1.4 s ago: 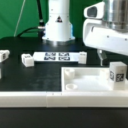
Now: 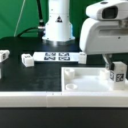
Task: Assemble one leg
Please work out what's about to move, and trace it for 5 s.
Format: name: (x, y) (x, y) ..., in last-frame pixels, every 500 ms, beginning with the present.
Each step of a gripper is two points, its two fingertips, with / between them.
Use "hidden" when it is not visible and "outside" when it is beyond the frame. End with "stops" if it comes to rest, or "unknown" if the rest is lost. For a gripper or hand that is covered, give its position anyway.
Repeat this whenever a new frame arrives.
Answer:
gripper: (112, 69)/(127, 68) (113, 69)/(124, 68) (112, 68)/(124, 70) (112, 67)/(120, 71) (115, 67)/(120, 72) (110, 65)/(127, 74) (110, 67)/outside (106, 70)/outside (106, 71)/outside (107, 72)/outside (113, 71)/(123, 70)

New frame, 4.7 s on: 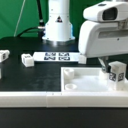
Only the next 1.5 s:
white table leg with tags: (117, 76) (116, 76) (115, 77) (106, 76)
white square tabletop: (94, 82) (93, 82) (92, 82) (86, 79)
gripper: (109, 72)/(127, 69) (112, 71)/(123, 70) (109, 70)/(121, 71) (101, 69)/(112, 72)

